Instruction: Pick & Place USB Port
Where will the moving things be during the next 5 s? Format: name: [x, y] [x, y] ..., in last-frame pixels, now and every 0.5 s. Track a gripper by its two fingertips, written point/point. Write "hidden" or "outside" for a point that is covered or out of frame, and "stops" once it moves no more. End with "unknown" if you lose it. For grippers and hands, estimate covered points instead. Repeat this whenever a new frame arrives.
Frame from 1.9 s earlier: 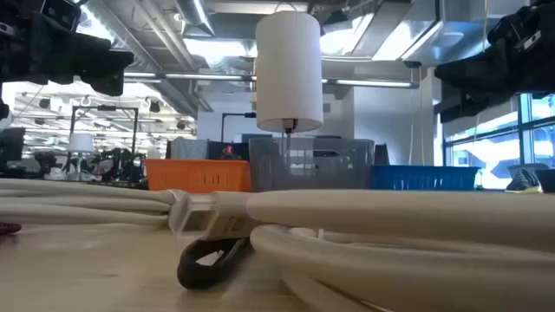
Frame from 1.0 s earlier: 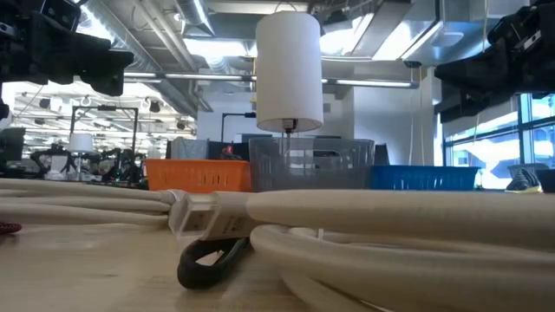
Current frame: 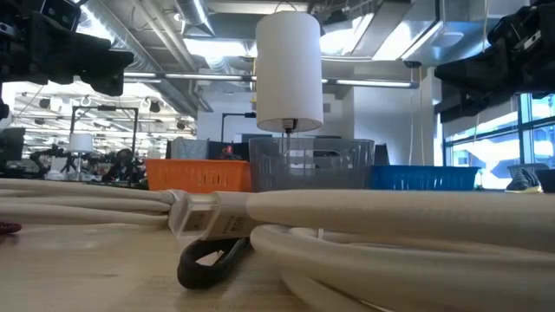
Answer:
robot's left gripper: [130, 58]/[108, 47] [130, 58]/[109, 47] [130, 58]/[108, 47] [130, 58]/[109, 47] [130, 58]/[108, 47] [130, 58]/[108, 47] [148, 64]/[137, 59] outside outside outside outside
robot's right gripper: [436, 70]/[434, 72] [436, 71]/[434, 73] [436, 71]/[434, 73] [436, 70]/[434, 73] [436, 70]/[434, 73] [436, 68]/[434, 70] [438, 44]/[437, 47] outside outside outside [486, 30]/[486, 32]

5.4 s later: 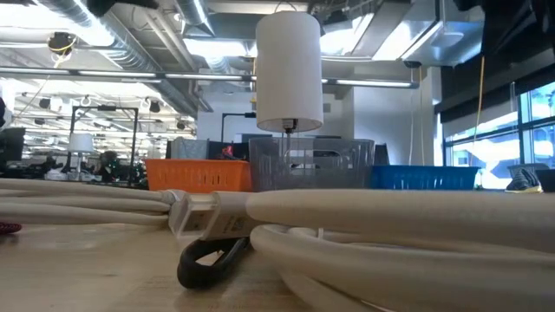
white coiled cable: hidden hidden hidden hidden hidden hidden [486, 177] [457, 128] [395, 51] [327, 20] [273, 41]
robot's left gripper: [157, 9]/outside [148, 16]/[153, 2] [149, 19]/[156, 7] [148, 20]/[156, 7] [148, 20]/[156, 7] [149, 19]/[156, 7] [148, 19]/[156, 7] [148, 20]/[156, 8] [148, 20]/[156, 8] [150, 22]/[158, 10] [152, 23]/[159, 12]
robot's right gripper: [486, 56]/[487, 58] [473, 120]/[474, 121] [499, 175]/[499, 175] [490, 177]/[484, 176] [478, 200]/[476, 196] [480, 216]/[481, 213] [468, 198]/[469, 197] [434, 118]/[435, 118] [377, 23]/[378, 26] outside outside

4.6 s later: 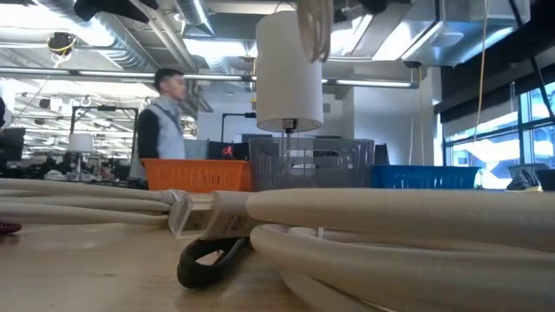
white coiled cable: [314, 16] [263, 47] [277, 74] [291, 102] [289, 113] [277, 118] [270, 142] [283, 156] [290, 165] stops
robot's left gripper: [151, 23]/[159, 12] [152, 23]/[159, 11] [152, 23]/[159, 11] [152, 23]/[159, 13] [152, 23]/[159, 12] [152, 23]/[159, 12] [152, 23]/[158, 12] [152, 23]/[159, 12] [152, 23]/[159, 11] [154, 24]/[160, 12] [167, 69]/[175, 63]
robot's right gripper: outside [246, 1]/[248, 6] [291, 56]/[292, 61] [289, 79]/[290, 83] [284, 80]/[286, 84] [256, 84]/[258, 88] [250, 105]/[252, 110] [248, 101]/[258, 124] [241, 69]/[250, 102] outside outside

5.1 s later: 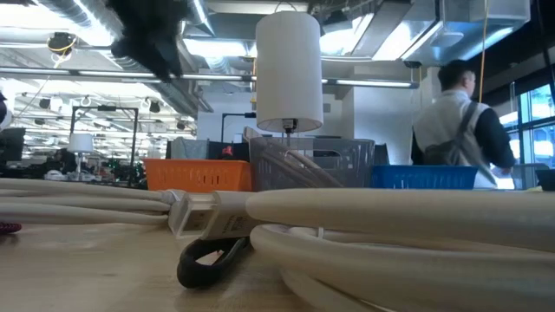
white coiled cable: hidden hidden hidden hidden hidden hidden hidden [265, 5] [272, 49] [276, 94] [284, 122]
robot's left gripper: [171, 88]/[181, 84] [186, 158]/[200, 157] [187, 185]/[202, 185] [188, 199]/[200, 200] [185, 158]/[186, 158] [180, 75]/[181, 74] outside [276, 12]/[276, 11] [264, 71]/[264, 71] [273, 106]/[273, 106] [284, 134]/[284, 134]

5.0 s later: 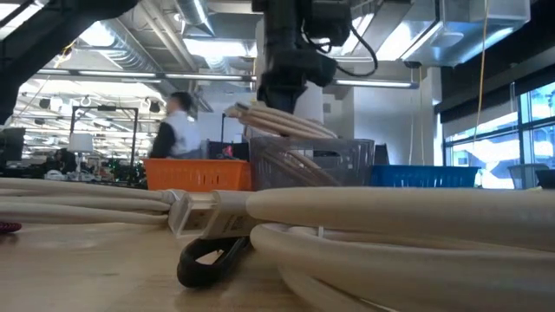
white coiled cable: [284, 122] [289, 139] [291, 146] [299, 156] stops
robot's left gripper: [284, 134]/[284, 134] [283, 159]/[284, 159] [279, 152]/[282, 150] [289, 98]/[295, 90] [248, 10]/outside outside [165, 20]/[181, 11] [141, 131]/[164, 128] [124, 174]/[149, 171] [145, 195]/[169, 190] [144, 203]/[154, 202]

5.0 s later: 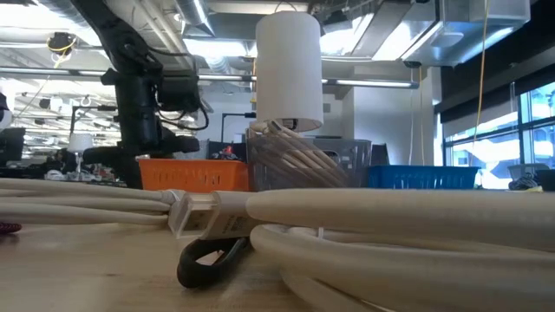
small black cable: hidden [178, 146] [194, 79] [195, 94] [193, 133] [212, 158] [201, 178] [201, 181] hidden hidden hidden
robot's left gripper: [144, 203]/[154, 202] [167, 170]/[169, 169] [195, 74]/[196, 72] [207, 90]/[209, 87] [188, 141]/[191, 140] [213, 169]/[215, 168] [203, 198]/[206, 198] [195, 202]/[219, 199] [213, 114]/[235, 102] [207, 29]/[219, 14] [195, 11]/outside
robot's right gripper: outside outside outside outside outside outside outside outside outside [415, 16]/[421, 36] [390, 96]/[408, 109]

